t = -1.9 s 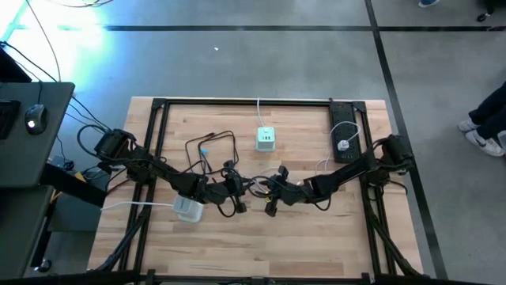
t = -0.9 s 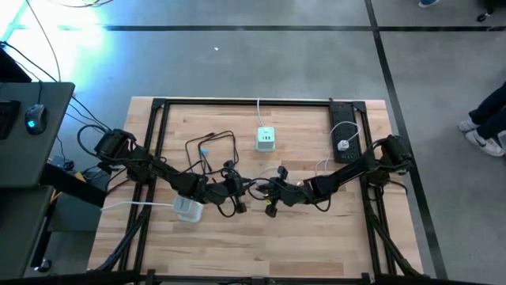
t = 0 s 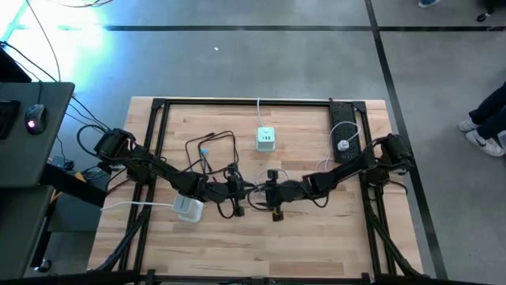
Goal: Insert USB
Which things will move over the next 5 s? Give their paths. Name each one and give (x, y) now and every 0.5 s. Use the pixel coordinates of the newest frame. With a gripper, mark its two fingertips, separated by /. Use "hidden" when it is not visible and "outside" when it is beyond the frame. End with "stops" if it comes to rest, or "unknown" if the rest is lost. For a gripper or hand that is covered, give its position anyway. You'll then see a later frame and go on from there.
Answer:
white USB cable: (270, 181) (270, 181) (273, 180) (278, 175) (283, 167) (287, 161) (285, 163) (281, 167) stops
robot's left gripper: (258, 187)/(258, 187) (258, 188)/(258, 188) (258, 187)/(258, 187) (247, 181)/(247, 182) (240, 166)/(241, 168) (238, 164)/(239, 165) (244, 157)/(245, 159) (254, 151)/(257, 158) (257, 146)/(262, 153) (260, 150)/(260, 150) (261, 152)/(261, 153)
robot's right gripper: (255, 203)/(254, 193) (255, 201)/(254, 197) (256, 191)/(256, 189) (271, 159)/(271, 157) (266, 138)/(266, 137) (261, 132)/(261, 132) (252, 146)/(252, 145) (253, 152)/(253, 152) (255, 150)/(255, 149) (255, 150)/(255, 150) (252, 160)/(255, 152)

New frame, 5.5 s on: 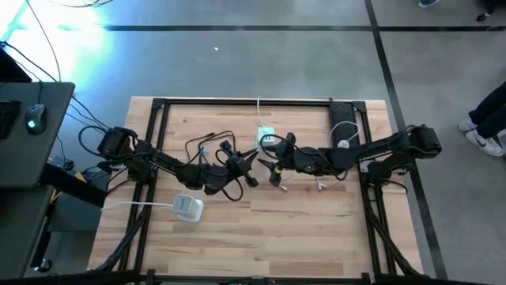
robot's right gripper: (258, 159)/(263, 149) (256, 153)/(261, 144) (256, 149)/(259, 143) (252, 151)/(255, 145) (253, 148)/(255, 144) (255, 146)/(256, 146) (252, 149)/(257, 141) (251, 146)/(255, 140) (249, 147)/(252, 141) (251, 143)/(251, 142) (251, 143)/(252, 142)

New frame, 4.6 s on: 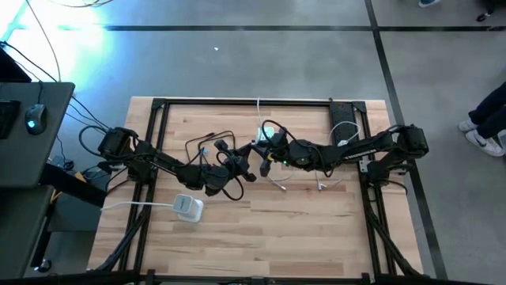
robot's left gripper: (252, 145)/(252, 145) (252, 145)/(252, 145) (245, 147)/(247, 149) (256, 143)/(259, 148) (258, 137)/(263, 145) (261, 139)/(262, 142) (261, 141)/(261, 142) (264, 150)/(264, 150) (261, 168)/(261, 168) (262, 161)/(262, 161) (262, 162)/(262, 162)
robot's right gripper: (251, 143)/(251, 142) (252, 143)/(252, 142) (261, 144)/(261, 144) (260, 145)/(260, 145) (261, 143)/(261, 143) (261, 143)/(261, 142) (260, 147)/(261, 144) (265, 162)/(266, 151) (274, 172)/(271, 163) (273, 170)/(273, 159) (265, 163)/(266, 154)

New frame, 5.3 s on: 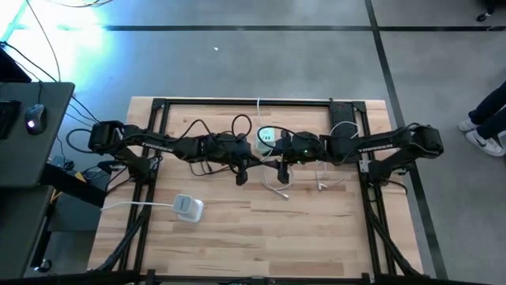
white USB cable: (276, 171) (280, 168) (284, 165) stops
robot's left gripper: (262, 162)/(262, 162) (262, 162)/(262, 162) (240, 156)/(240, 157) (211, 154)/(212, 154) (210, 154)/(211, 154) (212, 153)/(212, 154) (218, 151)/(219, 152) (221, 152)/(221, 152) (221, 152)/(221, 152) (223, 153)/(223, 153) (226, 151)/(226, 152)
robot's right gripper: (262, 163)/(262, 156) (262, 159)/(262, 159) (274, 134)/(274, 134) (270, 135)/(270, 135) (270, 134)/(270, 134) (275, 133)/(275, 133) (271, 135)/(271, 135) (271, 136)/(271, 136) (272, 136)/(272, 136) (270, 134)/(270, 134) (268, 134)/(268, 134)

